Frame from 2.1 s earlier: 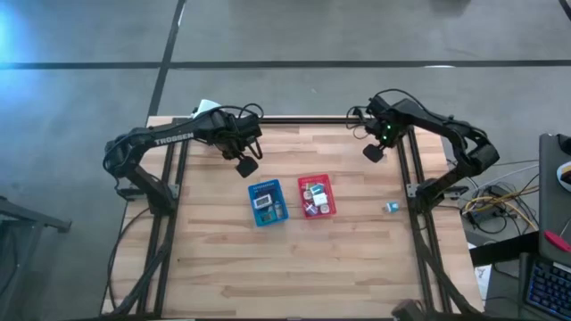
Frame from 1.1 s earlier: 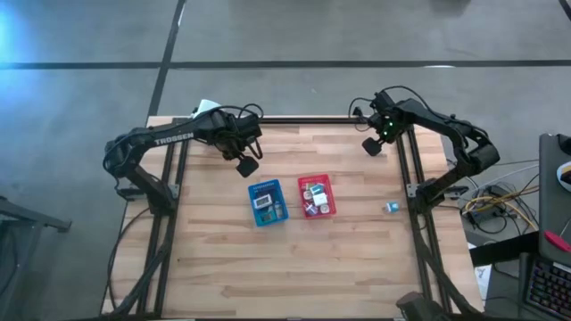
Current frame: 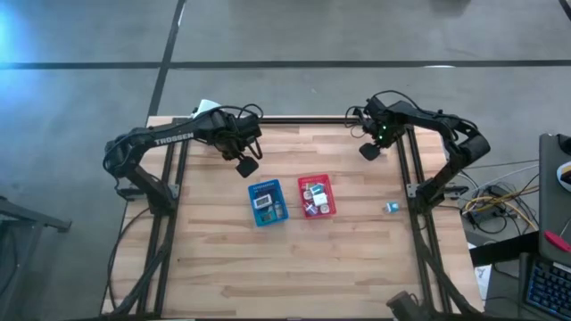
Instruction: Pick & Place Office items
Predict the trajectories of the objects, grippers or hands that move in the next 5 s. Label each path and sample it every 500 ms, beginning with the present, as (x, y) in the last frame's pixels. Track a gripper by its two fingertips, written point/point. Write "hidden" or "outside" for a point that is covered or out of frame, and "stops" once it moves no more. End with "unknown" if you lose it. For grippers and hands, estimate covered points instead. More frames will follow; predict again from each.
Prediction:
robot's right gripper: (371, 156)/(380, 150) (375, 154)/(378, 151) (373, 147)/(375, 145) (365, 138)/(366, 138) (359, 147)/(364, 143) (360, 153)/(370, 147) (359, 160)/(369, 154) (354, 167)/(363, 161) (352, 160)/(358, 156) (353, 156)/(357, 153) (339, 131)/(342, 128)

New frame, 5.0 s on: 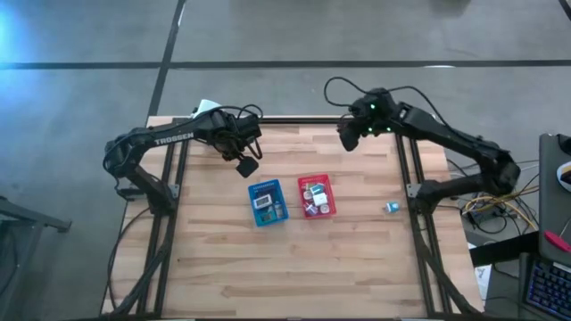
robot's left gripper: (231, 155)/(244, 168) (231, 155)/(244, 168) (231, 155)/(244, 168) (232, 155)/(244, 168) (231, 155)/(244, 168) (232, 155)/(243, 169) (240, 152)/(250, 166) (253, 150)/(262, 165) (255, 151)/(264, 165) (258, 155)/(268, 169) (259, 157)/(268, 171)
robot's right gripper: (339, 131)/(342, 128) (319, 167)/(321, 162) (327, 191)/(329, 186) (317, 192)/(318, 187) (316, 201)/(321, 189) (319, 181)/(324, 166) (344, 172)/(351, 160) (376, 190)/(382, 179) (392, 204)/(397, 193) (399, 206)/(402, 194) (382, 203)/(384, 191)

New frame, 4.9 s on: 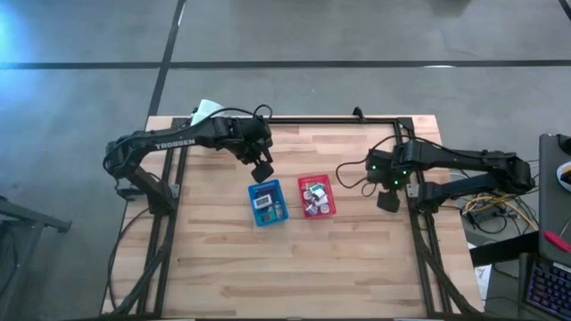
small teal and white office item: hidden hidden (392, 207) hidden hidden hidden hidden (355, 154) hidden (356, 153) (356, 153)
robot's left gripper: (259, 157)/(268, 171) (259, 158)/(268, 172) (260, 159)/(269, 174) (260, 159)/(268, 174) (260, 159)/(267, 174) (257, 161)/(264, 177) stops
robot's right gripper: (382, 203)/(385, 191) (388, 212)/(391, 202) (382, 211)/(386, 204) (386, 210)/(387, 210) (396, 215)/(396, 215) (395, 216)/(395, 216) (364, 182)/(364, 182) (367, 182)/(367, 182) (347, 157)/(351, 154) (348, 155)/(357, 149) (350, 155)/(360, 149)

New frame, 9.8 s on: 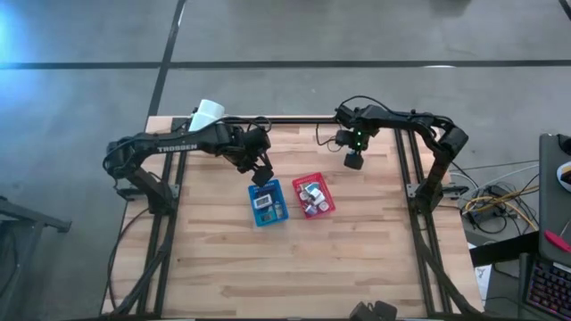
small teal and white office item: (354, 152) (352, 152) (351, 152) (350, 152) hidden hidden hidden (331, 153) (323, 173) hidden hidden
robot's right gripper: (351, 163)/(354, 151) (351, 163)/(354, 152) (349, 161)/(352, 149) (347, 159)/(351, 149) (346, 158)/(350, 149) (348, 155)/(351, 149) (343, 137)/(345, 130) (329, 154)/(330, 148) (321, 183)/(322, 176) (312, 185)/(313, 177) (309, 198)/(310, 189)

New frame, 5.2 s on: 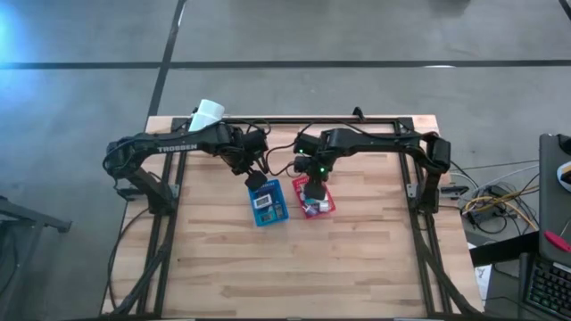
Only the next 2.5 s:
robot's left gripper: (244, 171)/(255, 183) (245, 169)/(255, 183) (255, 146)/(260, 163) (242, 162)/(248, 173) (244, 182)/(248, 191) (240, 184)/(242, 194)
robot's right gripper: (307, 198)/(309, 188) (310, 193)/(314, 181) (334, 171)/(341, 157) (335, 192)/(340, 179) (345, 203)/(350, 191) (344, 193)/(350, 182)

